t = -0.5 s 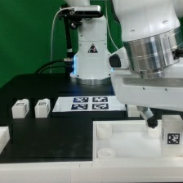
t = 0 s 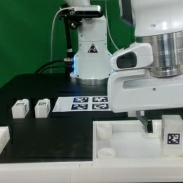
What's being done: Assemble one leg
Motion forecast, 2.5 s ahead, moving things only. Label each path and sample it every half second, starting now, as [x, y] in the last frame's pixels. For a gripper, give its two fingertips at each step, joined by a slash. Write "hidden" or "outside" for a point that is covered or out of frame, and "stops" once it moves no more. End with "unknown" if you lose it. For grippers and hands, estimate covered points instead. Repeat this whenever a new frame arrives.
white tagged table leg: [172, 136] [170, 135] [172, 135] [172, 135] [168, 135] [168, 135]
robot gripper: [151, 132]/[181, 129] [158, 130]/[181, 132] [168, 128]/[178, 136] [171, 129]/[175, 140] [168, 123]/[172, 141] [169, 114]/[172, 133]

